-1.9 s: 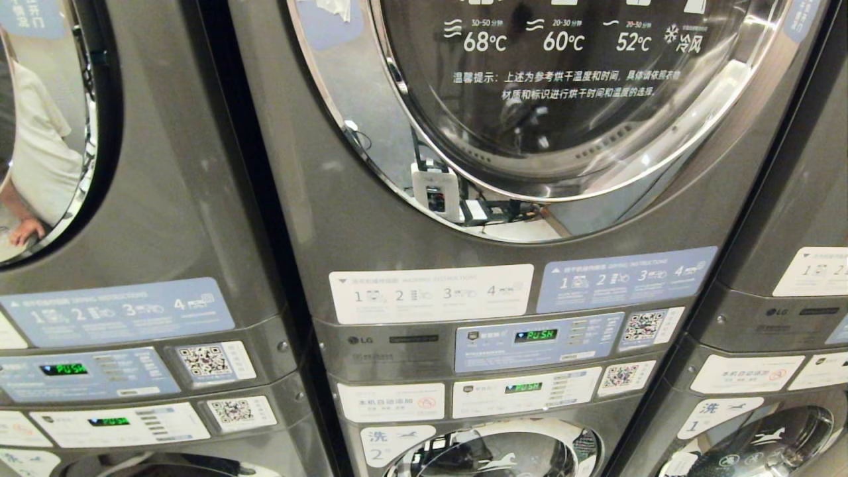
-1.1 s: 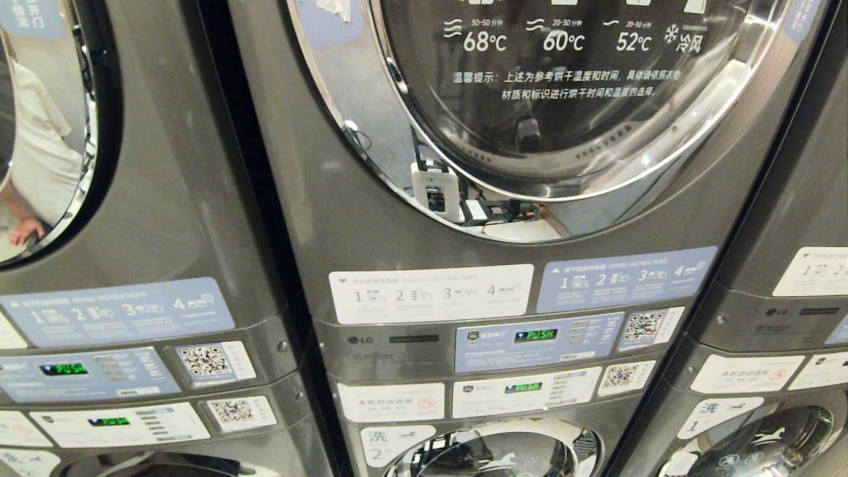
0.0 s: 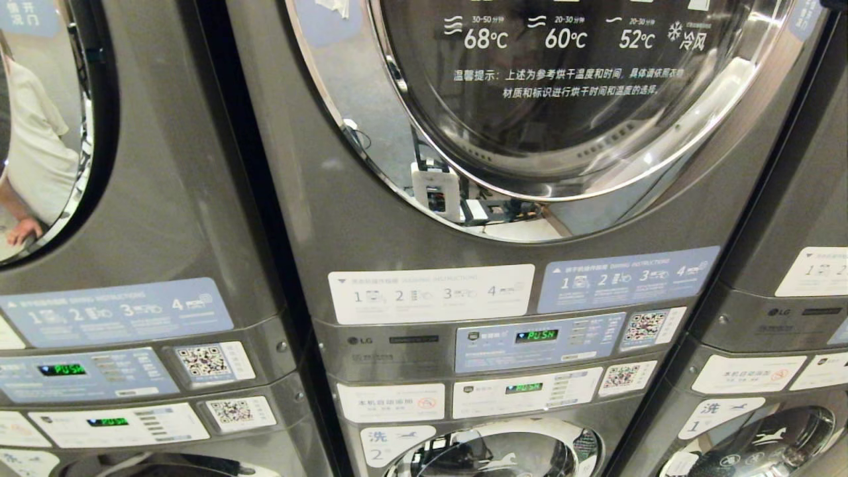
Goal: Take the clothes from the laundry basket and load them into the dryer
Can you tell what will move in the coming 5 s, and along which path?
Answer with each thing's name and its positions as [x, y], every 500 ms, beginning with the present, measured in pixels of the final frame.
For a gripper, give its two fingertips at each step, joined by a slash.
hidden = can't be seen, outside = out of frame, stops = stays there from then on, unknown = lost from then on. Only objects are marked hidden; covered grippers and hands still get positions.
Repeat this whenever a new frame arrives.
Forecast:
right gripper: outside outside outside [317, 1]/[374, 1] [303, 23]/[374, 11] [300, 47]/[375, 32] [293, 54]/[374, 37] [260, 47]/[348, 26] [262, 40]/[357, 19] [305, 49]/[391, 26] [327, 62]/[407, 37]

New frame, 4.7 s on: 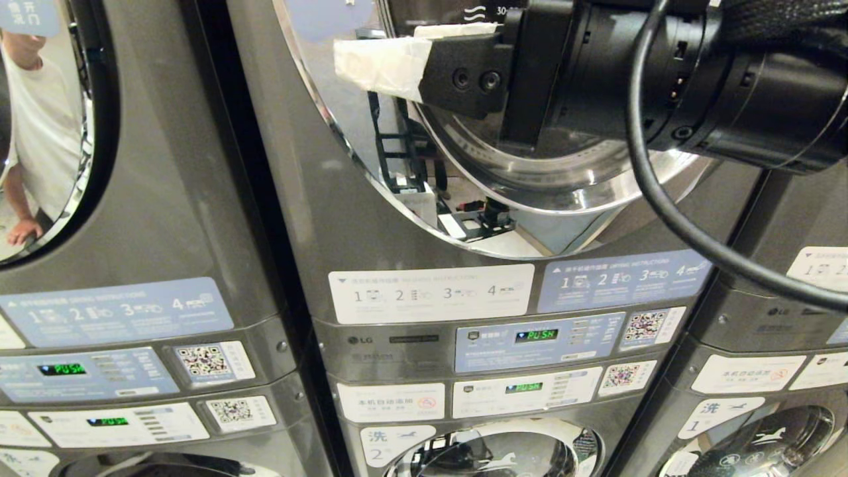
right gripper: [335, 58]/[412, 34] [319, 65]/[402, 39] [307, 71]/[394, 43] [332, 79]/[407, 48] [419, 93]/[491, 50] [662, 121]/[741, 76] [682, 261]/[741, 251] [756, 310]/[798, 302] [745, 166]/[808, 159] [614, 142]/[682, 121] [483, 118]/[556, 83]

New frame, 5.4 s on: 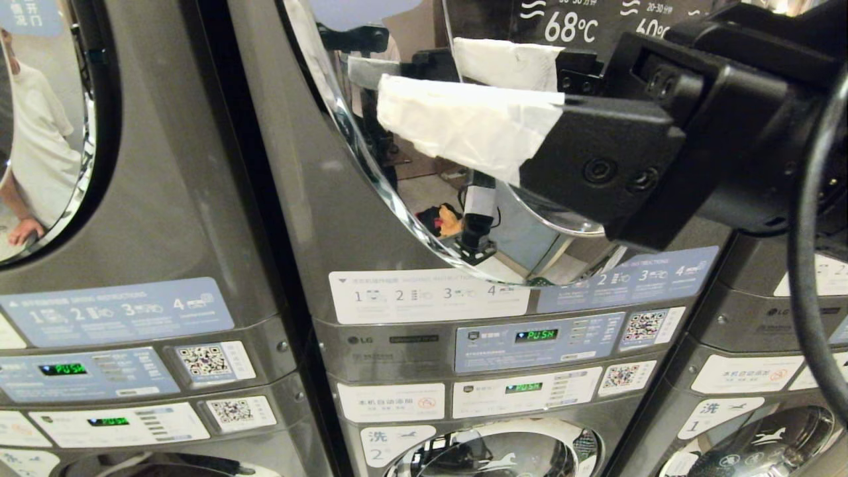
round dryer door: [546, 115] [546, 115] [556, 119] [572, 125] [587, 131] [591, 133] [591, 133] [591, 133] [591, 133] [587, 126] [579, 111]
right gripper: [379, 99]/[454, 53] [364, 118]/[457, 68] [451, 100]/[542, 56] [590, 63]/[669, 31] [729, 26]/[795, 7] outside outside outside outside outside outside

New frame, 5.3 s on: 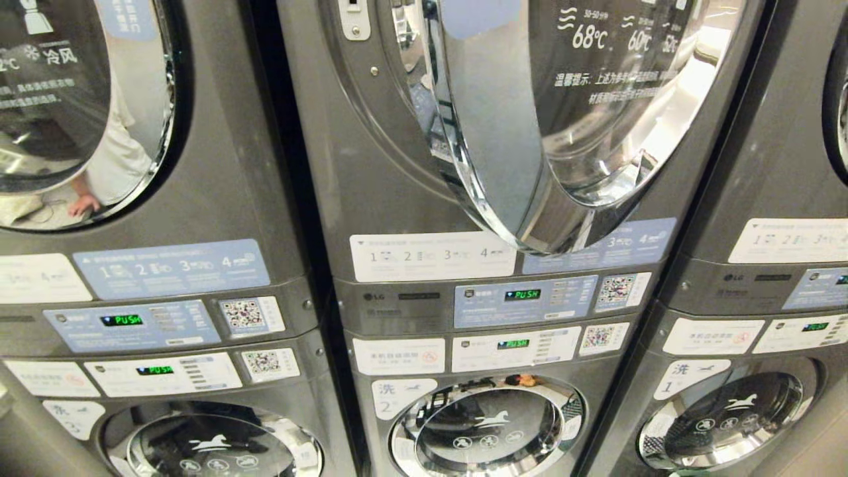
round dryer door: [575, 103] [565, 99] [520, 98] [429, 99] [322, 100] [252, 103] [228, 106] stops

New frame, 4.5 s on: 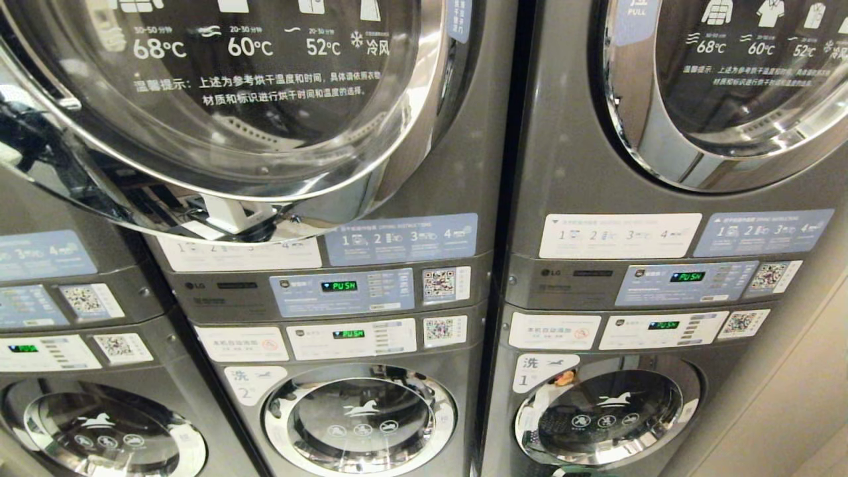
round dryer door: [228, 106] [228, 106] [228, 106] [227, 108] [225, 114] [220, 132] [221, 149] [333, 159] [609, 167] [646, 172] [654, 168]
left gripper: outside outside outside outside outside outside outside outside [97, 179]/[108, 198] [113, 228]/[122, 245] [103, 381]/[111, 394]

